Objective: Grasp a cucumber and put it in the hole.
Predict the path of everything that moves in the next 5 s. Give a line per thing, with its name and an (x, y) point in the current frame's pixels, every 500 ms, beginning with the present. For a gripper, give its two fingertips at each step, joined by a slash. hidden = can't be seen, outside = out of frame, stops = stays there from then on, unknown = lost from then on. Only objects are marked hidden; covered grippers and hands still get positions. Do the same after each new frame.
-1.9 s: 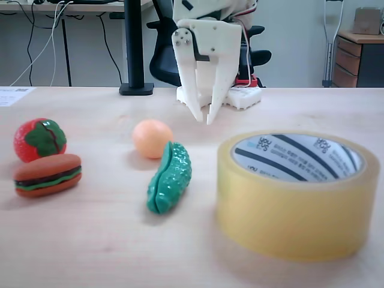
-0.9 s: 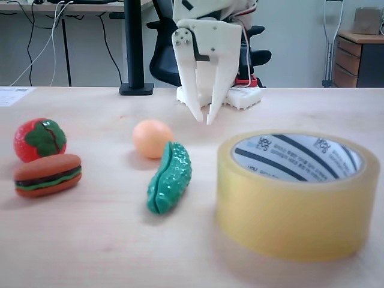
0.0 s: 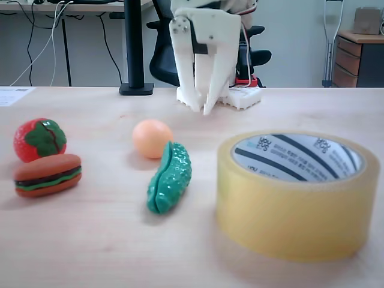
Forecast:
green toy cucumber: (170, 178) (170, 178) (170, 178) (170, 178) (170, 178) (170, 178) (170, 178) (170, 178) (170, 178) (165, 178) (162, 177)
white robot gripper: (197, 111)/(206, 115) (187, 35)/(200, 36) (162, 32)/(181, 33) (119, 56)/(197, 79) (81, 75)/(211, 124) (64, 88)/(207, 153) (59, 116)/(202, 179) (67, 149)/(198, 195) (95, 174)/(197, 196) (123, 185)/(189, 193) (138, 188)/(182, 191)

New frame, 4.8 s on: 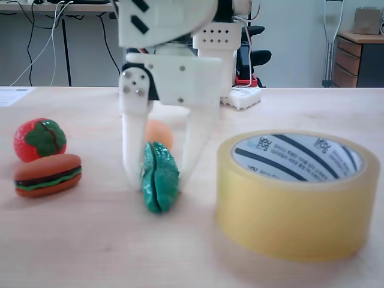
green toy cucumber: (160, 178) (164, 175) (151, 125) (196, 91) (280, 66) (317, 94) (300, 152) (287, 180) stops
white robot gripper: (136, 189)/(181, 191) (143, 187)/(184, 190) (132, 143)/(171, 143) (173, 112)/(213, 108) (249, 90)/(290, 83) (282, 116)/(323, 109) (224, 112)/(324, 128) (182, 85)/(323, 118) (179, 65)/(322, 99) (136, 37)/(242, 58) (153, 59)/(203, 59)

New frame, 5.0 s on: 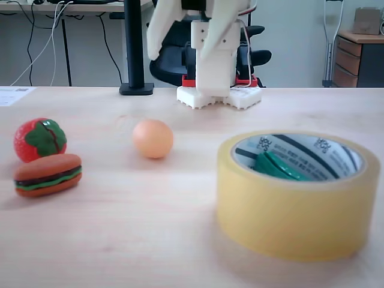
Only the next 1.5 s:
white robot gripper: (153, 59)/(203, 59) (168, 82)/(199, 82) (197, 109)/(206, 113) (202, 115)/(210, 118)

